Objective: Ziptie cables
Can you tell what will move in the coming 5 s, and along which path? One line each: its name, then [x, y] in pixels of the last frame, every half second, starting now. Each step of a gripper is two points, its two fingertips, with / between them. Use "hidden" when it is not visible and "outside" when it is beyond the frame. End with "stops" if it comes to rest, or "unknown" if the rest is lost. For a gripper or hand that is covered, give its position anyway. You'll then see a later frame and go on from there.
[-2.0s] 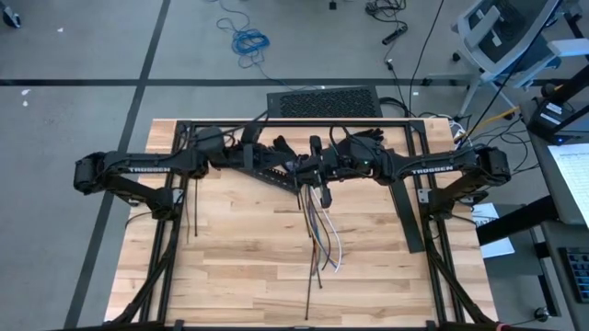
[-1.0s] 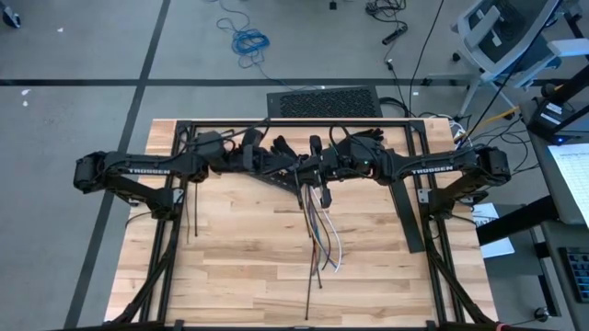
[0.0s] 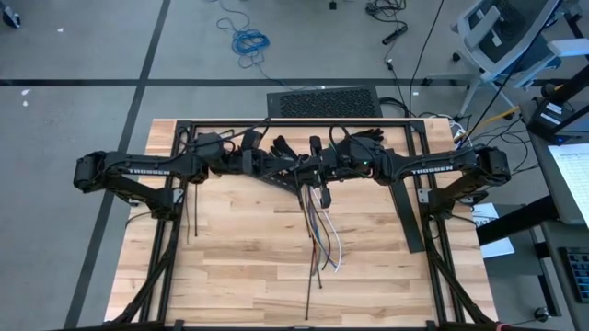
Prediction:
robot's left gripper: [295, 163]/[293, 163] [294, 164]/[294, 164] [295, 158]/[295, 158] [294, 151]/[294, 151] [293, 153]/[292, 154] [294, 159]/[292, 159] [294, 163]/[292, 161] [299, 169]/[297, 168] [298, 157]/[295, 157] [297, 158]/[295, 158] [293, 154]/[291, 155]

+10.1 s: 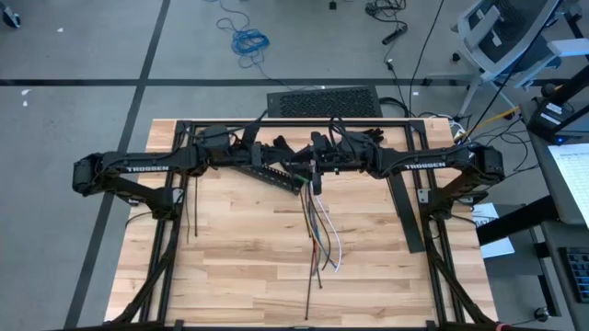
looped black zip tie: [292, 166] [291, 165] [290, 164] [287, 155] [284, 145] [278, 139] [280, 141] [276, 193] [267, 244] [265, 251] [265, 252]
robot's left gripper: [292, 153]/[292, 153] [291, 149]/[291, 149] [290, 145]/[290, 145] [286, 134]/[286, 134] [275, 118]/[275, 118] [261, 102]/[261, 102] [270, 113]/[269, 113] [275, 125]/[272, 127] [274, 165]/[274, 170] [268, 179]/[273, 186] [267, 175]/[272, 181]
robot's right gripper: [285, 166]/[285, 160] [285, 162]/[285, 162] [285, 163]/[285, 163] [287, 167]/[287, 167] [287, 170]/[287, 170] [287, 170]/[287, 170] [287, 170]/[287, 170] [294, 174]/[296, 169] [326, 171]/[330, 163] [350, 188]/[355, 180] [335, 186]/[338, 178]

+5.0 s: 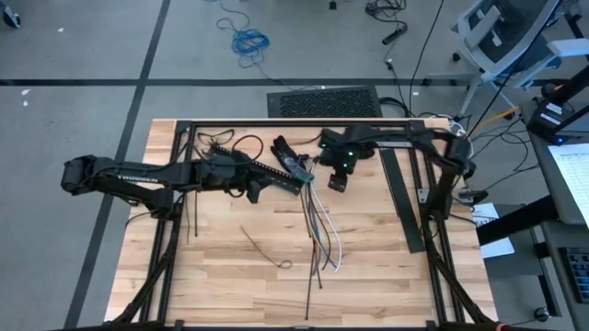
black and gray glove with green cuff: [291, 160] [291, 160] [291, 160] [292, 160] [293, 160] [297, 161] [306, 164] [311, 165] stops
robot's left gripper: [267, 175]/[272, 181] [268, 178]/[273, 184] [268, 178]/[273, 185] [269, 182]/[273, 189] [269, 186]/[273, 193] stops
robot's right gripper: [335, 186]/[338, 178] [313, 154]/[320, 152] [312, 157]/[318, 158] [314, 155]/[323, 158] [310, 159]/[322, 164] [320, 163]/[324, 165] [332, 167]/[333, 167] [323, 148]/[323, 148] [323, 151]/[327, 151] [317, 158]/[330, 159] [320, 154]/[332, 156]

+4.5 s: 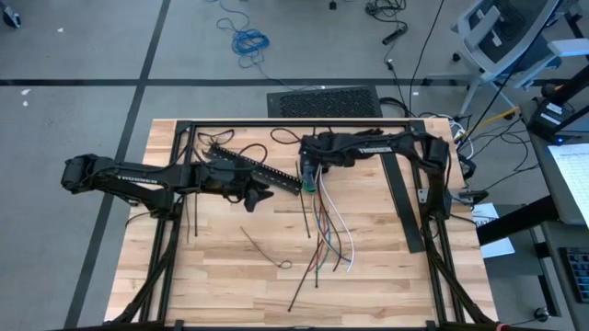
bundle of multicolored cables: [328, 219] [328, 219] [328, 219] [329, 220] [329, 222] [329, 222] [331, 222] [337, 217] [356, 214] [370, 231] [367, 240]
long black zip tie: [306, 273] [306, 273] [306, 273] [305, 274] [305, 274] [304, 275] [304, 274] [307, 265] [313, 251] [318, 247] [317, 244]
straight black zip tie: [318, 246] [318, 246] [318, 246] [318, 246] [318, 246] [318, 246] [318, 246] [320, 237] [325, 220] [328, 214] [327, 204]
robot's left gripper: [269, 187]/[273, 194] [269, 189]/[273, 196] [269, 189]/[273, 196] [269, 189]/[273, 196] [269, 189]/[273, 195] [269, 189]/[273, 195] [269, 189]/[273, 195] [269, 186]/[273, 192] [270, 185]/[273, 193] [271, 196]/[271, 208] [259, 225]/[257, 237]
robot's right gripper: [317, 158]/[330, 159] [320, 154]/[332, 156] [321, 155]/[333, 158] [329, 162]/[340, 165] [324, 166]/[334, 171] [326, 166]/[334, 171] [327, 168]/[328, 168] [327, 154]/[328, 154] [344, 149]/[345, 148] [366, 208]/[366, 206] [343, 247]/[343, 245]

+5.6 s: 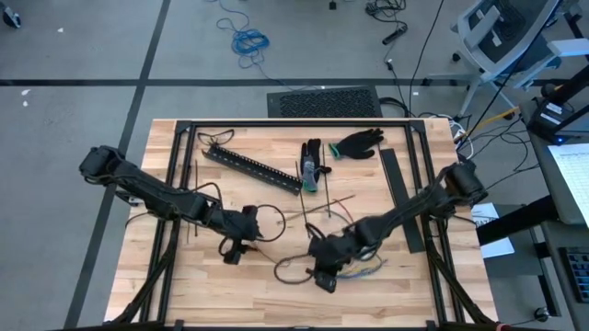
bundle of multicolored cables: [355, 249] [358, 254] [361, 260] [364, 265] [364, 263] [360, 260] [348, 251] [337, 241] [329, 235] [328, 232] [327, 230]
looped black zip tie: [265, 252] [265, 252] [264, 251] [264, 251] [261, 249] [259, 246] [259, 242] [260, 239] [260, 232] [259, 229] [257, 225]
long black zip tie: [316, 210] [314, 210] [311, 210] [309, 210] [309, 209] [310, 207] [312, 199] [314, 191] [316, 187] stops
straight black zip tie: [326, 180] [326, 180] [326, 180] [326, 180] [326, 180] [325, 179] [323, 172] [321, 165] stops
robot's left gripper: [262, 239]/[258, 251] [260, 245]/[256, 257] [270, 251]/[265, 262] [272, 252]/[267, 262] [264, 257]/[264, 257] [262, 246]/[262, 246] [273, 248]/[273, 248] [267, 236]/[267, 236] [263, 235]/[263, 235] stops
robot's right gripper: [316, 277]/[316, 275] [328, 285]/[328, 284] [329, 285]/[329, 283] [328, 285]/[329, 283] [327, 283]/[327, 281] [320, 273]/[320, 272] [294, 248]/[294, 246] [288, 244]/[289, 242] [282, 235]/[283, 233] [282, 232]/[282, 230] [280, 231]/[281, 229]

